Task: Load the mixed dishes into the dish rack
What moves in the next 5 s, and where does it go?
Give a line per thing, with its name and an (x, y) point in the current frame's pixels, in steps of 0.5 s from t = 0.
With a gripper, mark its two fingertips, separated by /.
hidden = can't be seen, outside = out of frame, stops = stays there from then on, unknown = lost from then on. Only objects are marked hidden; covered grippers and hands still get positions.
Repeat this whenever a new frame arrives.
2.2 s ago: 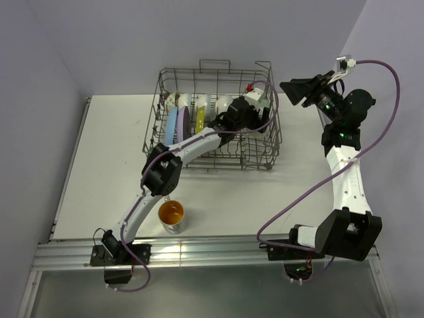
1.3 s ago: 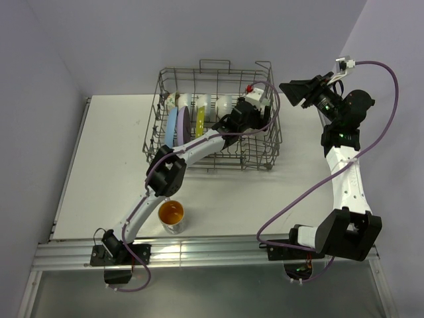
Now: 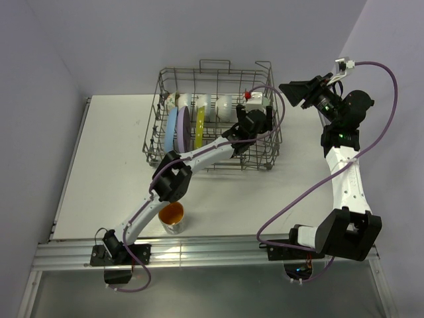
robot's left gripper: (249, 115)/(268, 116) (249, 116)/(268, 117) (249, 116)/(268, 117) (252, 114)/(272, 116) (251, 111)/(272, 113) (240, 90)/(263, 93) (188, 70)/(214, 70) (142, 114)/(167, 112) (112, 147)/(133, 140) (111, 152)/(133, 144) (107, 154)/(128, 145)
robot's right gripper: (281, 84)/(290, 82) (281, 84)/(290, 82) (281, 84)/(290, 82) (281, 85)/(290, 84) (279, 87)/(289, 85) (273, 93)/(282, 86) (252, 111)/(259, 91) (215, 200)/(203, 180) (188, 232)/(173, 222) (176, 228)/(169, 221) (176, 225)/(174, 223)

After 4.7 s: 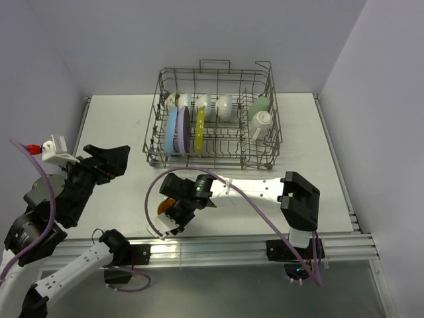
floral mug with orange interior: (171, 215) (172, 213) (182, 168) (193, 134) (207, 106) (215, 90) (215, 82) (210, 83) stops
robot's left gripper: (107, 153)/(128, 145) (110, 153)/(130, 145) (122, 131)/(135, 118) (135, 115)/(150, 108) (158, 98)/(168, 87) (182, 96)/(176, 75) (194, 93)/(186, 69) (195, 96)/(188, 70) (196, 93)/(190, 68) (197, 91)/(191, 66) (200, 93)/(194, 67)
robot's right gripper: (176, 226)/(172, 222) (178, 219)/(177, 218) (188, 170)/(188, 169) (197, 143)/(197, 142) (216, 101)/(216, 101) (228, 90)/(228, 89) (219, 90)/(219, 89) (211, 95)/(212, 93) (207, 94)/(208, 92) (206, 93)/(207, 91) (210, 89)/(211, 88)

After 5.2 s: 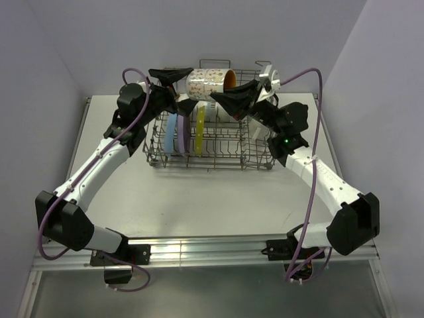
floral mug with orange interior: (211, 85) (211, 85) (212, 85) (212, 85) (211, 85) (211, 85) (212, 90) (216, 98) (216, 102) stops
robot's left gripper: (201, 97)/(194, 71) (204, 94)/(197, 68) (203, 96)/(199, 69) (204, 98)/(200, 71) (204, 94)/(200, 69) (205, 95)/(201, 70) (208, 103)/(203, 78) (211, 109)/(208, 85) (209, 115)/(206, 91) stops
robot's right gripper: (212, 91)/(213, 89) (213, 93)/(214, 91) (208, 94)/(209, 92) (208, 95)/(209, 94) (202, 98)/(203, 96) (202, 99)/(203, 97) (201, 107)/(204, 101) (201, 112)/(206, 101) (208, 113)/(213, 102) (210, 114)/(213, 107) (210, 115)/(214, 106)

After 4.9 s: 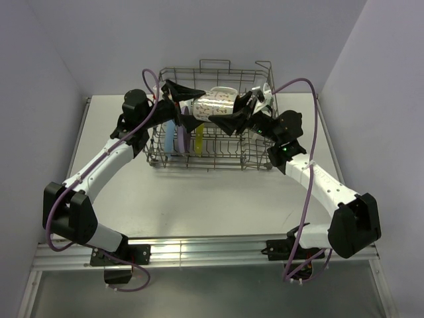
floral mug with orange interior: (216, 105) (216, 104) (214, 105) (212, 104) (208, 103) (205, 102) (204, 101) (207, 97) (210, 93) (222, 98) (231, 107)
robot's left gripper: (208, 117)/(204, 93) (208, 116)/(204, 92) (206, 116)/(202, 93) (203, 115)/(199, 92) (199, 114)/(195, 91) (197, 113)/(192, 90) (195, 112)/(190, 90) (196, 111)/(192, 89) (200, 103)/(199, 82) (209, 103)/(214, 84) (218, 111)/(226, 93)
robot's right gripper: (209, 116)/(214, 106) (212, 115)/(216, 105) (215, 117)/(220, 107) (220, 118)/(225, 108) (226, 117)/(231, 107) (232, 115)/(237, 105) (238, 114)/(243, 104) (244, 114)/(250, 105) (252, 111)/(259, 103) (264, 105)/(272, 99) (267, 103)/(275, 98)

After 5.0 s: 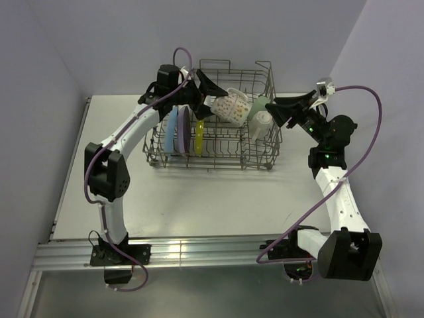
floral mug with orange interior: (232, 107) (240, 113) (245, 121) (247, 128) (250, 133) (251, 138) (252, 140) (253, 141) (255, 142) stops
robot's left gripper: (218, 111)/(227, 94) (227, 115)/(238, 99) (231, 120)/(244, 107) (231, 127)/(247, 117) (236, 131)/(253, 122) (236, 135)/(255, 129) (238, 136)/(258, 133) (241, 133)/(261, 134) (245, 133)/(265, 138) (246, 130)/(266, 138) (249, 131)/(268, 140)

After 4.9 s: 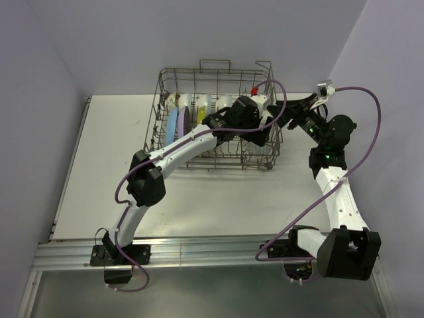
robot's right gripper: (269, 105)/(277, 101) (269, 105)/(278, 101) (269, 105)/(278, 101) (269, 105)/(278, 101) (269, 105)/(278, 101) (270, 105)/(278, 101) (270, 105)/(278, 100) (270, 105)/(278, 100) (276, 103)/(285, 102) (284, 104)/(295, 105) (284, 118)/(295, 122)

